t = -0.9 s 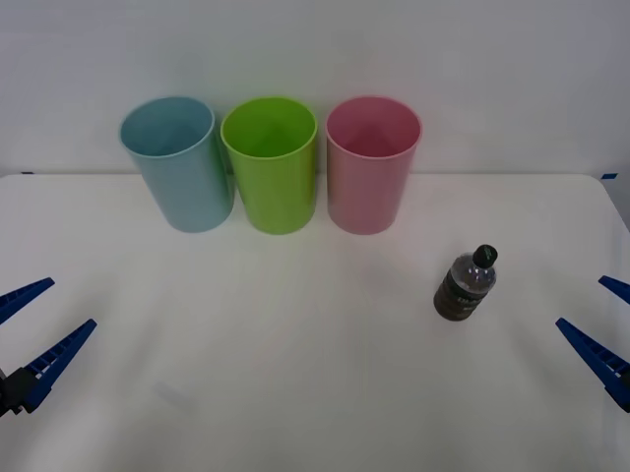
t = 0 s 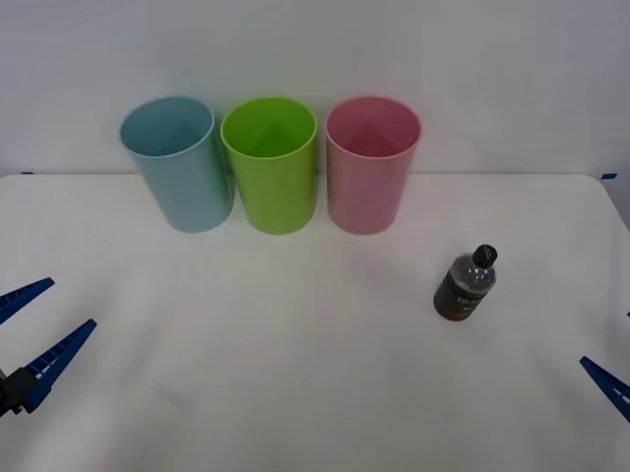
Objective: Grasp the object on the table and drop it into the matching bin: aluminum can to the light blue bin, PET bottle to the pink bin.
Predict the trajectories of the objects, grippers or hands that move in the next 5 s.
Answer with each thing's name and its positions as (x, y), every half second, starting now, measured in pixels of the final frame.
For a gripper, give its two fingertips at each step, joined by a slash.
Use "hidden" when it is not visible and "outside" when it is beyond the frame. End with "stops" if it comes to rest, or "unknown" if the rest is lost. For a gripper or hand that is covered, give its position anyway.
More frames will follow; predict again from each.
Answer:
PET bottle with black cap: (466, 285) (466, 285) (466, 285) (466, 285) (466, 285) (465, 285) (461, 288) (465, 273) (469, 259) (475, 231) (490, 165)
robot's right gripper: (590, 356)/outside (555, 369)/(597, 326) (519, 357)/(559, 318) (479, 328)/(522, 296) (444, 304)/(488, 276) (423, 288)/(468, 262) (430, 281)/(458, 265) (439, 275)/(451, 268) (444, 261)/(456, 253) (444, 225)/(456, 216) (457, 161)/(469, 153)

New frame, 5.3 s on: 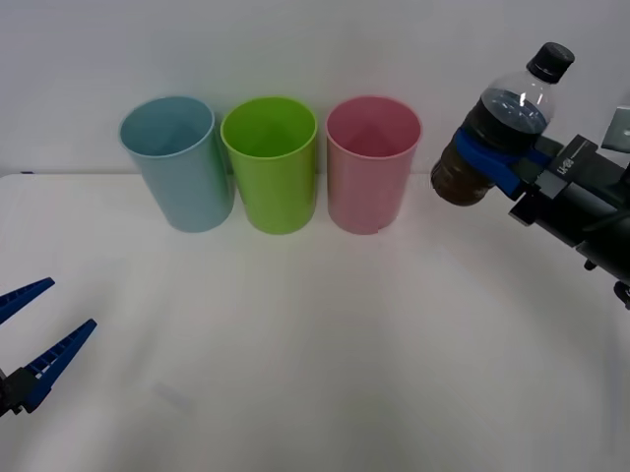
PET bottle with black cap: (498, 130) (468, 86) (422, 70) (394, 61) (384, 89) (369, 172) stops
robot's right gripper: (460, 126)/(471, 118) (438, 81)/(450, 75) (393, 65)/(405, 61) (368, 56)/(381, 53) (361, 58)/(383, 52) (354, 63)/(402, 48) (380, 83)/(428, 64) (427, 140)/(473, 112) (473, 220)/(518, 188) (517, 299)/(563, 256) (553, 352)/(601, 304)

